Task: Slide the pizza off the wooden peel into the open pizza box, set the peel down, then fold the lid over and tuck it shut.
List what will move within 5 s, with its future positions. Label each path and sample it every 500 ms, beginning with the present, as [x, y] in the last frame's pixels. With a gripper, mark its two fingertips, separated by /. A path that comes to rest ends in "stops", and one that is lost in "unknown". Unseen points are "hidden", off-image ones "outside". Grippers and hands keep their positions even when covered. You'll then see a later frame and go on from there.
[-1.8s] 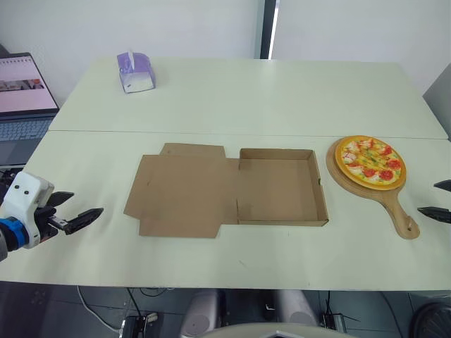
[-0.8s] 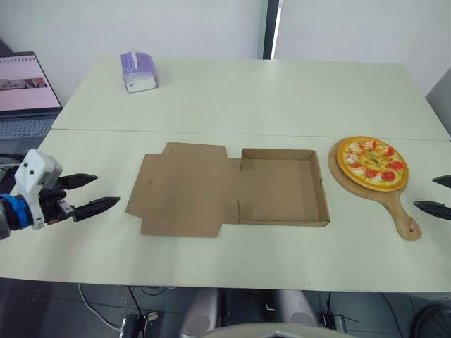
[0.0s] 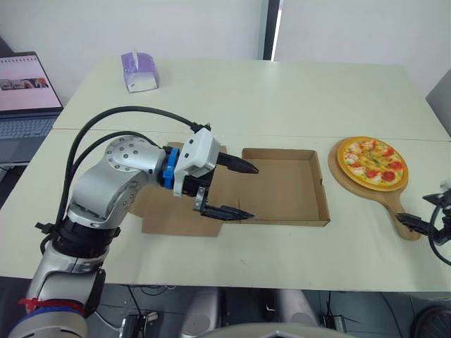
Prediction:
toy pizza: [371, 163] [371, 163] [371, 159] [370, 155] [365, 150] [341, 139] [323, 146] [306, 162] [287, 186] [282, 192] [282, 192]
wooden pizza peel: [371, 176] [371, 176] [370, 173] [369, 169] [364, 163] [346, 147] [335, 144] [330, 139] [345, 122] [381, 113] [377, 137]
left gripper: [259, 172]/[255, 216] [266, 178]/[262, 221] [260, 174]/[259, 215] [255, 171]/[255, 209] [246, 165]/[248, 202] [224, 154]/[227, 190] [218, 153]/[222, 189] [218, 155]/[221, 191] [219, 156]/[222, 192] [225, 152]/[228, 190] [225, 146]/[231, 183]
right gripper: [422, 197]/[395, 215] [402, 200]/[381, 212] [395, 199]/[380, 208] [389, 197]/[379, 203] [384, 192]/[377, 197] [385, 171]/[376, 182] [378, 162]/[371, 175] [374, 154]/[368, 168] [389, 138]/[382, 152] [420, 140]/[408, 150] [420, 151]/[400, 163]

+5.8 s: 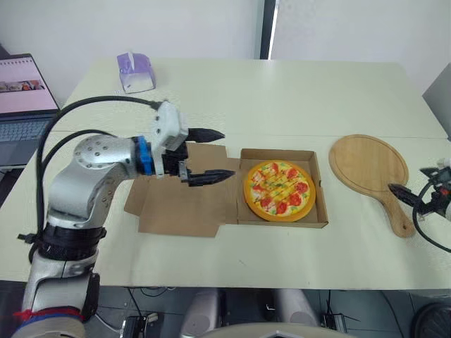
toy pizza: [282, 192] [282, 192] [282, 192] [282, 192] [283, 192] [283, 192] [283, 192] [283, 192] [279, 190] [262, 183] [251, 185]
cardboard pizza box: [227, 189] [227, 189] [227, 189] [227, 189] [227, 189] [227, 188] [226, 186] [225, 184] [222, 178] [213, 151] [218, 144]
left gripper: [225, 136]/[235, 173] [164, 165]/[170, 183] [153, 202]/[153, 220] [161, 216]/[162, 235] [159, 218]/[160, 230] [158, 217]/[159, 224] [159, 211]/[160, 219] [160, 207]/[161, 214] [158, 196]/[159, 202] [149, 145]/[150, 149] [159, 123]/[159, 127]
right gripper: [419, 170]/[388, 185] [325, 148]/[311, 181] [279, 151]/[276, 192] [277, 152]/[275, 194] [277, 151]/[275, 193] [276, 152]/[275, 194] [272, 157]/[274, 199] [270, 159]/[273, 202] [276, 148]/[275, 184] [300, 127]/[296, 140] [301, 161]/[298, 172]

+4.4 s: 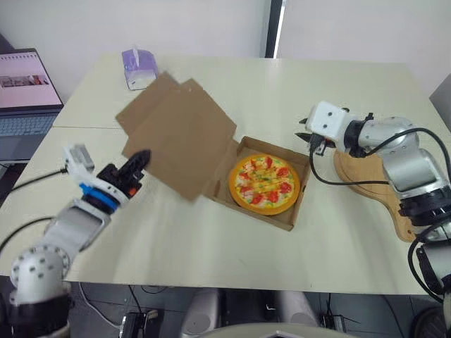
toy pizza: [264, 184] [254, 182] [241, 194] [233, 196] [234, 194] [234, 192] [237, 188] [244, 179] [249, 165] stops
cardboard pizza box: [213, 154] [215, 143] [228, 147] [237, 145] [239, 142] [240, 139] [244, 135] [254, 125] [256, 110] [256, 112] [255, 117]
left gripper: [149, 150]/[150, 155] [154, 126]/[155, 130] [177, 110]/[176, 114] [198, 98]/[197, 101] [200, 94]/[198, 98] [201, 91]/[199, 95] [206, 86]/[205, 90] [219, 75]/[218, 79] [219, 63]/[217, 66] [217, 68]/[216, 72] [215, 76]/[216, 80]
right gripper: [299, 122]/[295, 134] [303, 153]/[300, 166] [291, 189]/[289, 191] [276, 190]/[273, 193] [293, 143]/[279, 150] [303, 106]/[285, 114] [294, 104]/[292, 107] [306, 93]/[304, 95] [304, 74]/[302, 77] [303, 83]/[301, 85] [303, 93]/[301, 95]

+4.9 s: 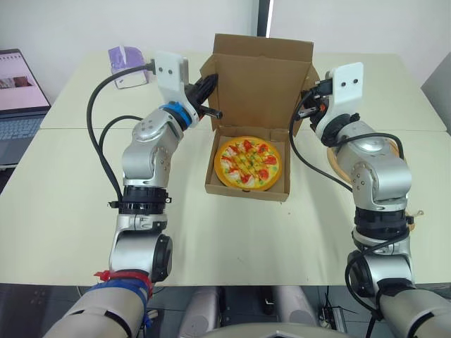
toy pizza: [248, 163] [248, 168] [250, 172] [251, 174] [250, 174] [249, 175] [248, 175] [247, 175] [245, 175] stops
cardboard pizza box: [255, 116] [254, 122] [255, 137] [255, 136] [254, 144] [254, 153] [252, 149] [250, 149] [247, 165] [245, 176] [246, 177]
left gripper: [216, 75]/[217, 79] [212, 82]/[213, 87] [211, 99]/[212, 104] [210, 98]/[211, 103] [211, 104]/[212, 109] [213, 112]/[213, 117] [214, 104]/[216, 108] [212, 104]/[214, 108] [207, 131]/[209, 135] [201, 160]/[205, 167] [202, 154]/[208, 165]
right gripper: [304, 91]/[302, 94] [302, 99]/[300, 102] [299, 113]/[297, 115] [298, 108]/[296, 111] [297, 118]/[295, 120] [296, 129]/[294, 132] [293, 129]/[291, 132] [290, 128]/[288, 131] [290, 141]/[288, 144] [291, 160]/[288, 163] [302, 169]/[293, 178]

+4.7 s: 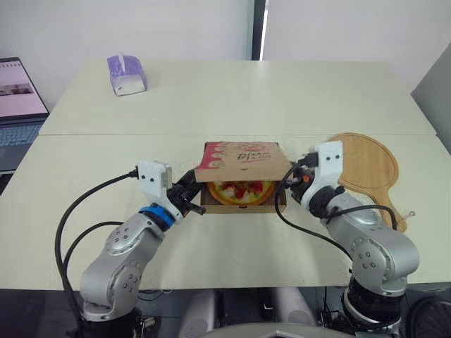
cardboard pizza box: [244, 177] [248, 177] [252, 177] stops
left gripper: [198, 169]/[204, 177] [205, 145]/[211, 156] [211, 120]/[218, 135] [243, 151]/[244, 156] [245, 164]/[245, 167] [246, 163]/[246, 166] [248, 164]/[248, 167] [249, 165]/[249, 168] [250, 165]/[250, 168] [248, 168]/[248, 171] [244, 176]/[244, 179]
right gripper: [291, 167]/[288, 170] [309, 171]/[297, 183] [326, 175]/[305, 195] [324, 160]/[304, 188] [294, 161]/[280, 195] [282, 167]/[270, 202] [280, 165]/[269, 201] [282, 160]/[271, 196] [283, 158]/[272, 194] [278, 167]/[270, 203] [273, 158]/[265, 194]

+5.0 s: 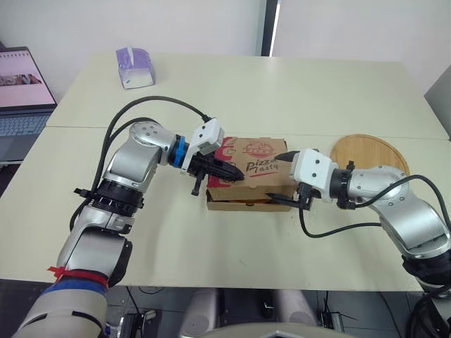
left gripper: [244, 176]/[244, 179] [242, 178]/[241, 181] [239, 180]/[239, 183] [237, 182]/[237, 184] [236, 183]/[236, 185] [231, 183]/[230, 186] [222, 184]/[221, 187] [212, 186]/[211, 190] stops
right gripper: [273, 158]/[265, 194] [285, 163]/[278, 190] [297, 168]/[291, 186] [302, 176]/[299, 184] [296, 179]/[296, 182] [287, 184]/[286, 187] [279, 190]/[279, 193] [279, 191]/[278, 193] [277, 192]/[277, 195] [280, 195]/[280, 198] [284, 198]/[284, 201]

